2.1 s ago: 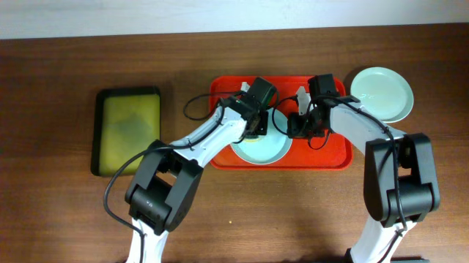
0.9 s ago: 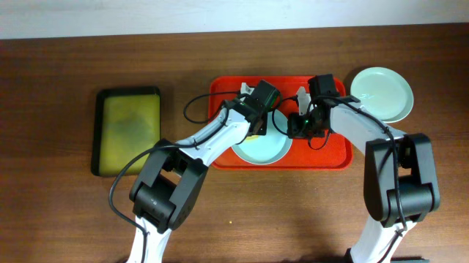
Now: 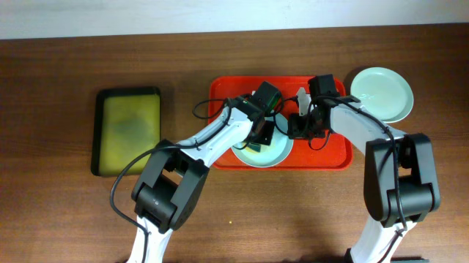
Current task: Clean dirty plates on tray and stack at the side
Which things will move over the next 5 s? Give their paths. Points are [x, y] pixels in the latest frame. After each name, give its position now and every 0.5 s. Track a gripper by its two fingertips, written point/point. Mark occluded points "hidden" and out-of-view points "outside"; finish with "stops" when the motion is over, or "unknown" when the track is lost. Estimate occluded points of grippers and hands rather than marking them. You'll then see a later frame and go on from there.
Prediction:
light blue plate: [262, 137] [261, 136] [260, 137] [260, 137] [260, 137] [270, 108] [299, 81] [304, 101] [365, 86] [384, 92] [378, 90]
green and yellow sponge: [255, 144] [253, 137] [207, 121] [140, 115] [138, 136] [135, 131] stops
robot's left gripper: [260, 136]/[260, 136] [260, 128]/[260, 128] [204, 108]/[204, 108] [137, 105]/[137, 105] [126, 128]/[139, 122] [102, 108]/[135, 90] stops
robot's right gripper: [289, 134]/[289, 134] [290, 134]/[290, 134] [289, 134]/[289, 134] [289, 134]/[289, 134] [289, 134]/[289, 134] [302, 101]/[302, 101] [298, 63]/[298, 63] [298, 89]/[298, 89] [382, 92]/[383, 92] [402, 100]/[408, 106] [415, 92]/[445, 118]

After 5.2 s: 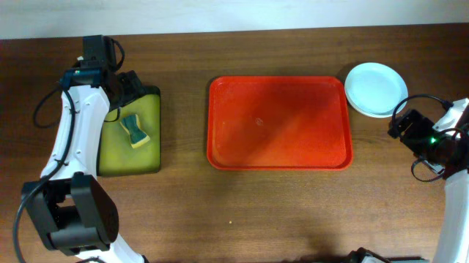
robot's left gripper: [102, 108]/[135, 90] [102, 108]/[135, 90] [102, 108]/[135, 90] [102, 108]/[135, 90] [102, 108]/[135, 90] [102, 108]/[135, 90] [108, 117]/[151, 116] [114, 156]/[157, 159] [110, 169]/[149, 164] stops
robot's right gripper: [391, 122]/[420, 147] [364, 123]/[394, 142] [331, 158]/[366, 158] [327, 157]/[362, 155] stops

